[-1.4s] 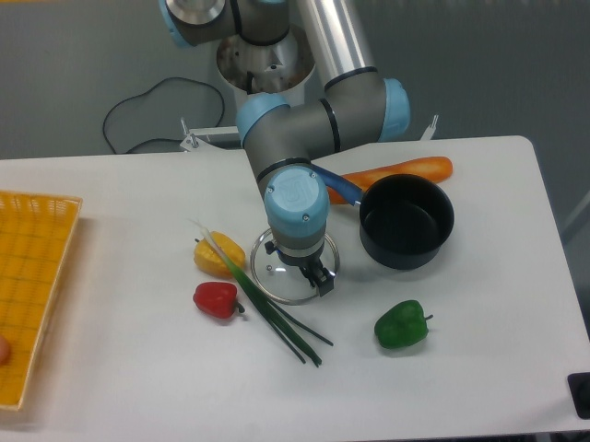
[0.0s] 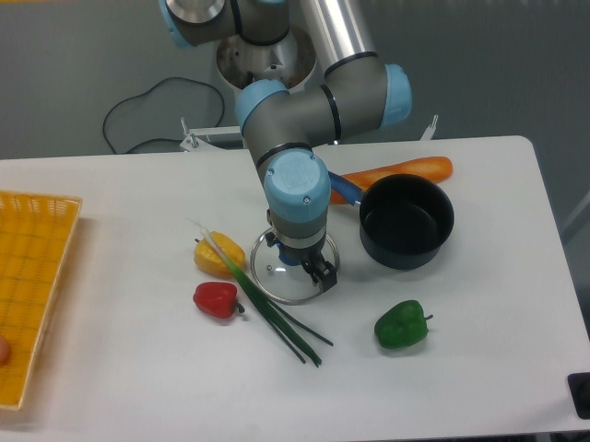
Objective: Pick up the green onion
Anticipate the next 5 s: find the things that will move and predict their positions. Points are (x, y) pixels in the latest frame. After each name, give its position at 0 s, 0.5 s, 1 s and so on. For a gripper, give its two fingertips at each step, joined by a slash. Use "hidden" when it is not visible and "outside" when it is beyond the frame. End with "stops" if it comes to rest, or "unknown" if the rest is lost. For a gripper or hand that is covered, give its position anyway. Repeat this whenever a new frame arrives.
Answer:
gripper: (318, 280)/(288, 241) (315, 284)/(282, 246) (312, 281)/(281, 244) (291, 281)/(261, 244) (284, 277)/(248, 247) (280, 271)/(235, 256) (269, 269)/(224, 255) (255, 231)/(207, 225) (247, 231)/(199, 235) (250, 237)/(205, 247) (228, 236)/(183, 245)

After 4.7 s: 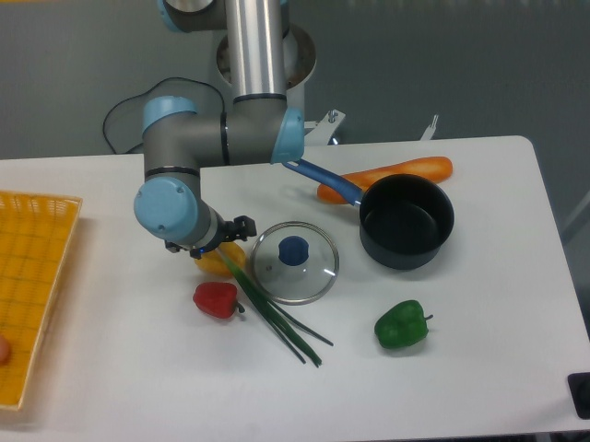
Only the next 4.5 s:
green onion: (265, 305) (265, 305) (265, 305) (265, 305) (265, 305) (261, 308) (267, 308) (279, 308) (292, 321) (297, 331)
gripper: (245, 236)/(200, 245) (224, 237)/(182, 245) (221, 235)/(181, 242) (222, 234)/(184, 241) (218, 231)/(189, 236) (207, 229)/(205, 230) (213, 228)/(213, 228) (234, 221)/(234, 221) (267, 227)/(267, 227) (299, 236)/(299, 236)

